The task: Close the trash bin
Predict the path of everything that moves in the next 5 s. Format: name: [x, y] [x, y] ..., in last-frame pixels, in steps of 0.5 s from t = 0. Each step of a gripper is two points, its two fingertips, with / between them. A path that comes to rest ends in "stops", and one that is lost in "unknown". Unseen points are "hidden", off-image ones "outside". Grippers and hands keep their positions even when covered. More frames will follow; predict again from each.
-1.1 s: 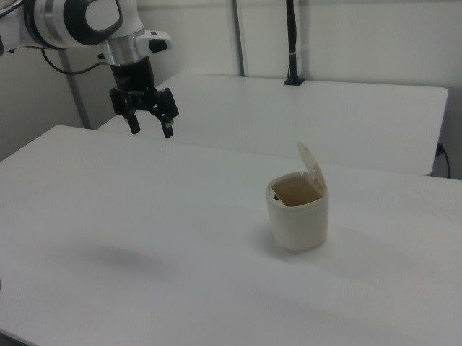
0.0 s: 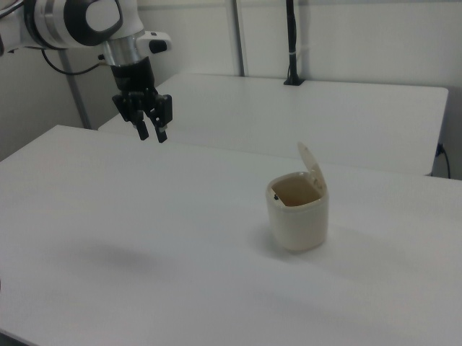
cream trash bin lid: [311, 167] [311, 167] [311, 167] [310, 168] [306, 173] [302, 178] [299, 182] [298, 187] stops
gripper: [164, 141]/[146, 139] [177, 143]/[177, 143] [268, 116]/[268, 116] [318, 124]/[317, 124] [323, 142]/[323, 141] [310, 160]/[310, 160] [289, 183]/[289, 183] [287, 190]/[287, 189] [287, 190]/[287, 190] [238, 159]/[237, 159] [172, 143]/[171, 143]

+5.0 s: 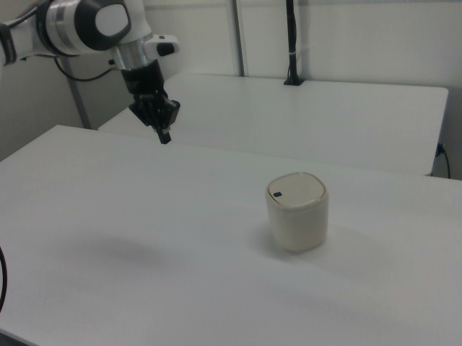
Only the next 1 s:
gripper: [169, 143]/[168, 143] [158, 142]/[146, 140] [166, 140]/[136, 135]

